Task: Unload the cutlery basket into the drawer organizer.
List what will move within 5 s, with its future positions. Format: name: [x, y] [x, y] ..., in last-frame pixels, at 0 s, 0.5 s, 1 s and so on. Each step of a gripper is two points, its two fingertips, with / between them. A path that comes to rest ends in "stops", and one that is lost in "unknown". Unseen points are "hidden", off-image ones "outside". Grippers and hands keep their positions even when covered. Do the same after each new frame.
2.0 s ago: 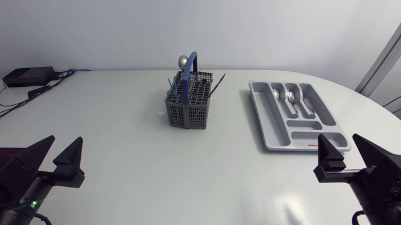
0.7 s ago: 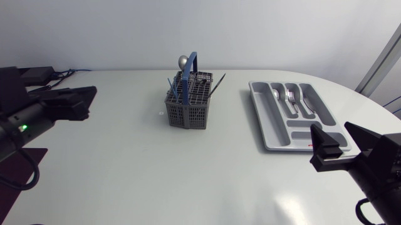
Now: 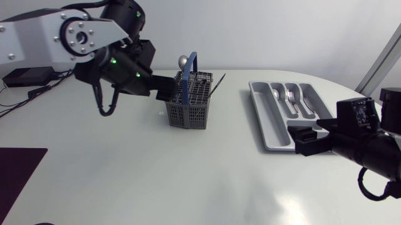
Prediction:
gray cutlery basket with blue handle: [189, 99] [189, 99] [185, 106] [178, 117] [167, 134] [165, 138] [165, 138] [172, 133] [180, 126] [180, 123] [178, 123]
steel table knife: [207, 97] [207, 97] [195, 107] [176, 124] [158, 148] [155, 154] [155, 154] [156, 147] [157, 138] [150, 131] [147, 130]
steel teaspoon: [198, 100] [198, 100] [194, 106] [187, 116] [178, 132] [175, 136] [175, 136] [181, 130] [187, 124] [185, 123] [183, 124]
robot's left gripper: [148, 98]/[175, 103] [175, 88]/[197, 92] [184, 88]/[191, 89] [169, 103]/[176, 105] [137, 127]/[151, 135] [94, 124]/[115, 140] [114, 163]/[119, 169] [132, 156]/[136, 160] [144, 133]/[148, 136] [147, 118]/[152, 121] [124, 101]/[137, 117]
robot's right gripper: [286, 129]/[317, 123] [278, 133]/[307, 124] [278, 135]/[306, 125] [277, 134]/[305, 124] [269, 128]/[296, 117] [244, 115]/[266, 107] [217, 105]/[224, 103] [200, 111]/[203, 111] [211, 116]/[213, 116] [216, 122]/[221, 121] [215, 124]/[232, 115]

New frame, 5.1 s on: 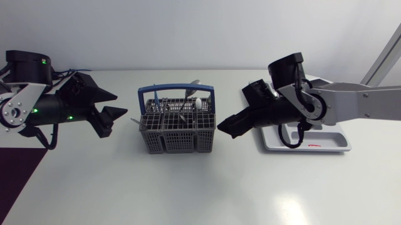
steel table knife: [147, 130] [147, 130] [147, 130] [147, 126] [148, 121] [142, 114] [137, 103] [136, 103] [135, 105] [131, 105] [153, 107]
robot's left gripper: [119, 101]/[132, 119] [129, 118]/[134, 144] [145, 128]/[145, 139] [149, 126]/[149, 130] [146, 117]/[146, 120] [139, 111]/[139, 114] [134, 95]/[135, 97] [133, 97]/[134, 99] [133, 99]/[134, 101] [127, 100]/[130, 102] [151, 105]/[153, 108]
robot's right gripper: [216, 128]/[234, 119] [211, 139]/[228, 124] [210, 146]/[226, 130] [208, 152]/[224, 135] [208, 153]/[224, 137] [206, 153]/[223, 136] [203, 153]/[219, 134] [196, 153]/[212, 130] [189, 155]/[205, 131] [182, 155]/[198, 131] [168, 147]/[184, 117]

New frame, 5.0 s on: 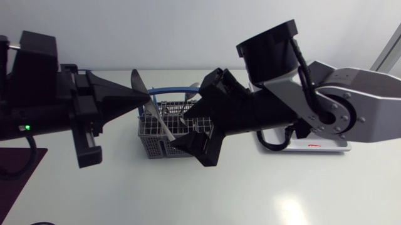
steel table knife: [153, 107] [157, 107] [162, 107] [166, 111] [182, 112] [248, 101] [300, 90] [316, 85] [321, 87] [318, 93] [316, 101]
robot's left gripper: [151, 105]/[153, 108] [160, 101]/[161, 104] [158, 99]/[159, 102] [159, 101]/[160, 104] [150, 73]/[161, 94] [138, 65]/[156, 85] [143, 83]/[160, 106] [145, 89]/[162, 113] [147, 94]/[164, 118] [146, 94]/[162, 119] [142, 93]/[160, 119]
robot's right gripper: [168, 147]/[184, 117] [163, 144]/[178, 116] [165, 131]/[171, 121] [165, 131]/[166, 130] [181, 133]/[182, 133] [248, 115]/[249, 115] [299, 101]/[299, 101] [313, 96]/[314, 96] [320, 95]/[321, 95] [316, 102]/[317, 102] [309, 111]/[317, 111]

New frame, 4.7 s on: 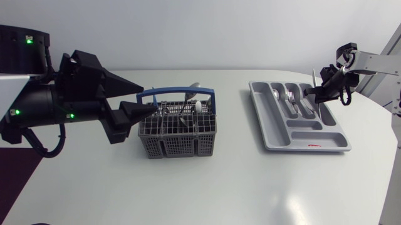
steel table knife: [316, 96] [316, 105] [316, 105] [316, 105] [316, 105] hidden hidden hidden hidden hidden hidden
robot's left gripper: [145, 94]/[161, 120] [140, 95]/[157, 120] [137, 107]/[153, 130] [145, 118]/[154, 131] [157, 133]/[161, 139] [161, 132]/[164, 137] [166, 120]/[173, 143] [177, 120]/[172, 150] [184, 111]/[173, 137] [188, 117]/[176, 141] [189, 115]/[177, 138]
robot's right gripper: [315, 103]/[316, 103] [307, 107]/[322, 106] [262, 100]/[280, 93] [218, 121]/[234, 107] [209, 129]/[225, 113] [191, 133]/[208, 113] [196, 143]/[212, 122] [202, 144]/[218, 122] [207, 146]/[222, 125] [209, 147]/[224, 125] [211, 148]/[225, 126]

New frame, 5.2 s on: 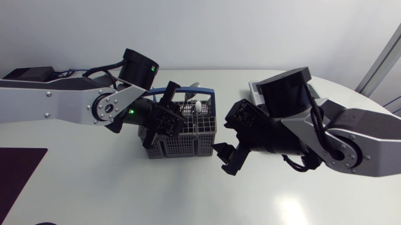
steel teaspoon: [184, 126] [184, 115] [186, 111] [188, 107] [190, 103] [201, 112] [204, 117] [204, 117] [205, 118] [212, 123] [249, 135]
robot's left gripper: [188, 114]/[177, 137] [185, 101]/[176, 128] [174, 107]/[174, 111] [162, 94]/[163, 99] [170, 94]/[173, 98] [185, 107]/[188, 109] [190, 113]/[192, 115] [190, 113]/[192, 115] [190, 114]/[192, 116] [181, 108]/[197, 120] [157, 78]/[183, 93]
robot's right gripper: [211, 148]/[226, 127] [210, 147]/[225, 124] [207, 148]/[222, 124] [205, 142]/[222, 116] [196, 129]/[217, 102] [195, 123]/[211, 102] [195, 119]/[204, 106] [199, 115]/[202, 111] [201, 115]/[202, 115] [205, 121]/[205, 121] [245, 138]/[245, 138]

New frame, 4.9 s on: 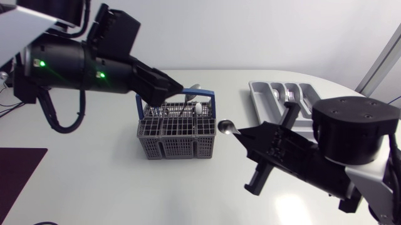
steel teaspoon: [240, 135] [283, 134] [307, 136] [311, 140] [311, 143] stops
robot's left gripper: [165, 84]/[190, 100] [146, 70]/[173, 85] [145, 75]/[172, 92] [145, 82]/[171, 101] [138, 92]/[163, 115] [126, 108]/[148, 134] [119, 128]/[138, 150] [124, 134]/[142, 156] stops
robot's right gripper: [233, 133]/[233, 133] [274, 134]/[274, 134] [299, 137]/[299, 137] [311, 139]/[311, 139] [307, 144]/[307, 142] [306, 133]/[308, 120] [252, 123]/[259, 109] [220, 103]/[230, 99] [211, 101]/[220, 101] [209, 105]/[212, 105] [209, 102]/[210, 102]

